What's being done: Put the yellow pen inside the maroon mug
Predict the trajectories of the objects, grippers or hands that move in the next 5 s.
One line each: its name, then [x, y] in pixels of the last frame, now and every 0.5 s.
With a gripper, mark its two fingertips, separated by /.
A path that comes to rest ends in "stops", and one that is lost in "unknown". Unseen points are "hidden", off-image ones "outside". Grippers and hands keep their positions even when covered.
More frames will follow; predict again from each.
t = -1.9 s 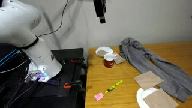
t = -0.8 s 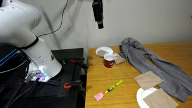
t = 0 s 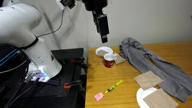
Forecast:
gripper: [106, 42]/[101, 32] [114, 59]/[106, 48] [115, 72]/[105, 61] [114, 78]/[103, 69] [115, 79]/[104, 71] [115, 81]/[105, 72] [117, 86]/[107, 76] [118, 86]/[108, 77] [120, 87]/[110, 78] [121, 88]/[112, 79] [122, 89]/[113, 81]

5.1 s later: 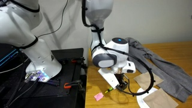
yellow highlighter pen: [114, 87] [115, 88] [116, 86] [121, 77] [123, 66] [124, 56] [125, 53] [127, 53] [132, 48] [136, 44] [127, 44]
gripper: [121, 89]/[114, 82] [119, 87]/[116, 85] [120, 85]/[119, 84] [125, 76]/[124, 75] [128, 63]/[126, 62] [128, 53]/[126, 53] [129, 51]/[127, 50] [129, 50]/[128, 50] [137, 44]/[135, 44] [138, 40]/[136, 39] [128, 40]/[126, 40]

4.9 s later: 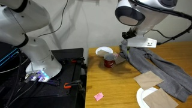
yellow highlighter pen: [128, 44] [121, 42] [115, 39] [109, 36] [107, 37] [105, 39] [103, 44] [105, 47] [106, 50] [107, 55] [107, 57]
gripper: [129, 40]/[127, 40] [121, 38]/[119, 38] [113, 34]/[112, 35] [109, 34]/[108, 34] [108, 35]/[107, 36] [104, 37]/[103, 37] [102, 41]/[101, 42] [104, 45]/[103, 46] [105, 48]/[105, 48] [107, 49]/[104, 52] [109, 47]/[103, 52]

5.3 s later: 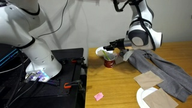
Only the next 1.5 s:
gripper: [110, 44]/[104, 48] [110, 37]/[104, 41] [109, 30]/[102, 34] [107, 27]/[100, 31]

